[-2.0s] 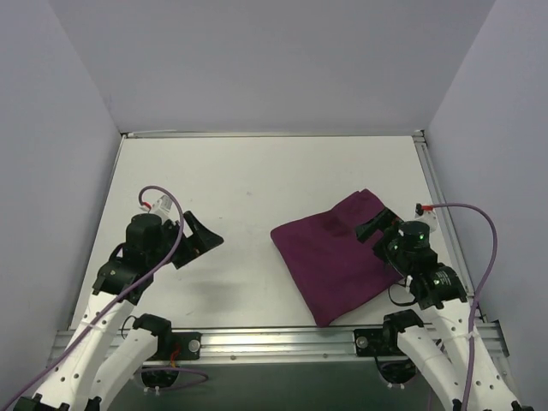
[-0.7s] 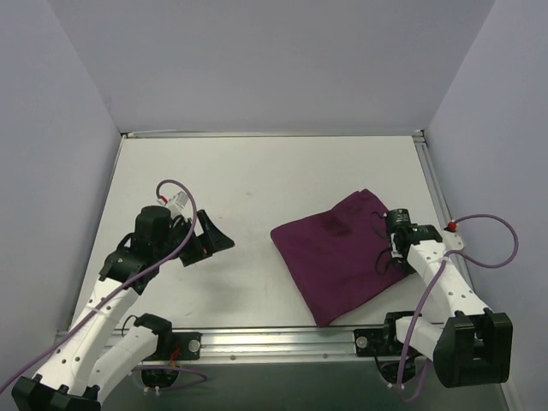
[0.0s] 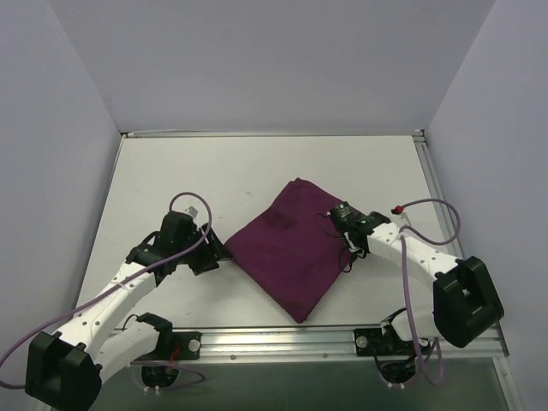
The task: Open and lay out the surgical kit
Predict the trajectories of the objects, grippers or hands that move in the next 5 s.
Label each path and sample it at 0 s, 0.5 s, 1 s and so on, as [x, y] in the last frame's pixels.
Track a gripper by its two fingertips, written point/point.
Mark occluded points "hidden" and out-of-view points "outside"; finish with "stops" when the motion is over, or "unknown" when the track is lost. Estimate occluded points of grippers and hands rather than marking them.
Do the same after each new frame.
purple cloth wrap: [295, 248] [286, 248] [294, 236] [296, 225] [296, 224] [294, 223] [287, 213] [280, 197] [275, 192] stops
robot's left gripper: [219, 265]/[233, 256] [235, 271]/[235, 271] [235, 245]/[236, 245] [211, 208]/[233, 193] [212, 222]/[214, 220] [237, 246]/[237, 246] [229, 227]/[229, 227] [225, 205]/[225, 205] [189, 195]/[211, 185] [240, 180]/[267, 177] [297, 198]/[321, 205]
robot's right gripper: [359, 236]/[359, 236] [348, 228]/[350, 230] [356, 213]/[362, 217] [350, 199]/[359, 203] [367, 194]/[369, 195] [360, 227]/[360, 227] [346, 220]/[346, 220] [337, 201]/[337, 201] [329, 194]/[344, 199] [338, 190]/[353, 197] [362, 202]/[375, 213]

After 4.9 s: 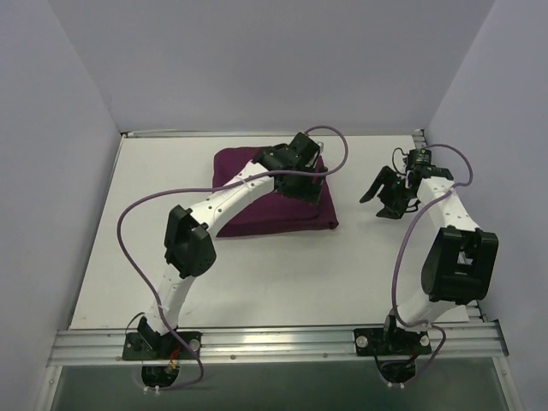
purple cloth wrap: [271, 192] [271, 192] [271, 192] [271, 192] [267, 191] [234, 195] [223, 196] [223, 196] [229, 196] [261, 197] [281, 197]
robot's left gripper: [291, 196]/[316, 202] [301, 203]/[321, 210] [307, 207]/[317, 211] [310, 207]/[310, 207] [205, 152]/[205, 152] [77, 200]/[110, 186] [104, 213]/[135, 200] [114, 214]/[144, 201] [121, 214]/[150, 200] [137, 221]/[164, 206] [149, 230]/[175, 215]
robot's right gripper: [362, 203]/[376, 214] [362, 203]/[375, 214] [362, 204]/[375, 215] [361, 205]/[374, 215] [334, 188]/[349, 196] [247, 182]/[268, 180] [213, 208]/[232, 204] [214, 214]/[229, 210] [225, 197]/[225, 197] [414, 167]/[416, 169] [401, 145]/[422, 157]

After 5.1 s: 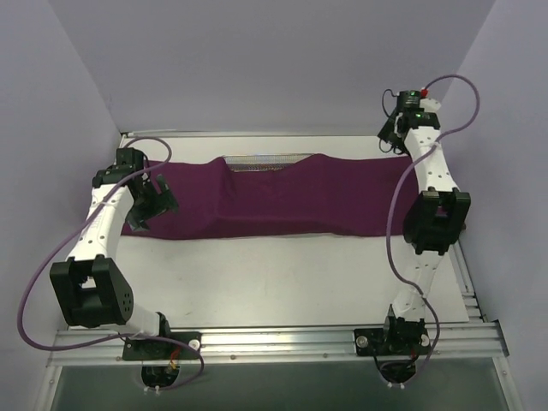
purple cloth wrap: [281, 197] [281, 197] [281, 197] [281, 197] [281, 197] [280, 196] [274, 194] [268, 196] [265, 197] stops
robot's left gripper: [150, 229]/[176, 214] [152, 230]/[178, 215] [153, 228]/[179, 214] [153, 228]/[179, 214] [153, 228]/[179, 214] [151, 226]/[177, 212] [171, 216]/[191, 195] [196, 193]/[208, 169] [209, 181]/[222, 158] [215, 180]/[215, 180] [213, 231]/[213, 231]
robot's right gripper: [387, 142]/[406, 154] [321, 150]/[338, 163] [320, 147]/[335, 162] [321, 155]/[333, 166] [327, 160]/[327, 160] [329, 154]/[329, 154] [320, 163]/[320, 163] [331, 211]/[331, 211] [328, 209]/[328, 209] [335, 204]/[347, 208] [332, 188]/[356, 196]

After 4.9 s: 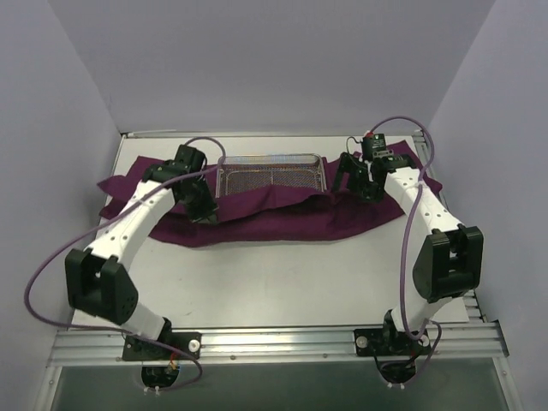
purple cloth wrap: [265, 198] [258, 206] [251, 214] [247, 218] [245, 219] [246, 221] [255, 229] [269, 245] [267, 249] stops
robot's left gripper: [217, 221]/[217, 221] [203, 275]/[203, 275] [205, 293]/[205, 293] [214, 295]/[214, 295] [213, 301]/[213, 301] [213, 296]/[213, 296] [212, 295]/[212, 295] [206, 301]/[212, 299] [174, 263]/[203, 252] [160, 226]/[188, 219] [175, 209]/[197, 204]
robot's right gripper: [333, 191]/[357, 199] [330, 171]/[355, 181] [327, 174]/[347, 181] [334, 182]/[352, 189] [338, 190]/[346, 193] [370, 193]/[370, 193] [440, 250]/[440, 251] [430, 239]/[450, 261] [377, 182]/[402, 197] [356, 184]/[382, 193] [344, 195]/[369, 201]

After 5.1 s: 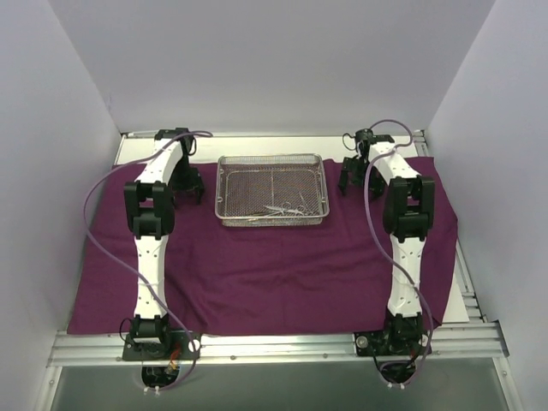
robot's left gripper: [177, 209]/[198, 203] [185, 203]/[202, 194] [170, 191]/[186, 177] [158, 188]/[178, 176] [169, 241]/[189, 230] [169, 241]/[188, 230] [166, 245]/[185, 234] [163, 246]/[182, 234] stops
robot's right gripper: [344, 194]/[369, 200] [340, 176]/[363, 182] [341, 171]/[364, 178] [376, 168]/[399, 178] [397, 234]/[398, 235] [399, 258]/[399, 258] [447, 283]/[447, 283] [424, 251]/[432, 258] [410, 268]/[418, 275] [409, 269]/[413, 272] [434, 271]/[434, 271]

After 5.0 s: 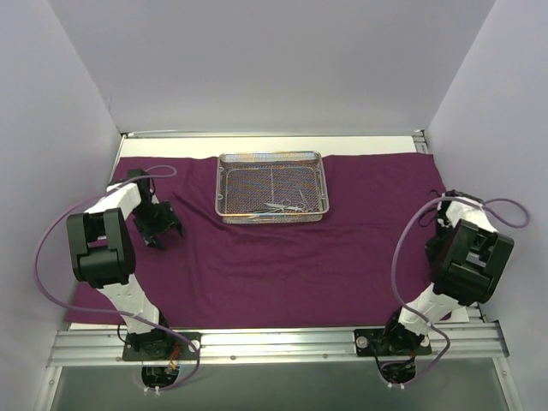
robot's left gripper: [165, 249]/[183, 237] [165, 248]/[183, 235] [162, 248]/[181, 234] [147, 220]/[171, 206] [182, 189]/[205, 181] [167, 192]/[189, 187] [148, 191]/[172, 183] [131, 180]/[157, 169] [157, 236]/[186, 225] stops
robot's right gripper: [434, 271]/[434, 271] [480, 275]/[493, 291] [433, 204]/[456, 217] [353, 172]/[379, 179] [339, 173]/[364, 178] [340, 173]/[364, 177] [347, 167]/[370, 172] [353, 156]/[380, 165] [309, 237]/[338, 236] [296, 262]/[324, 260] [302, 271]/[329, 267]

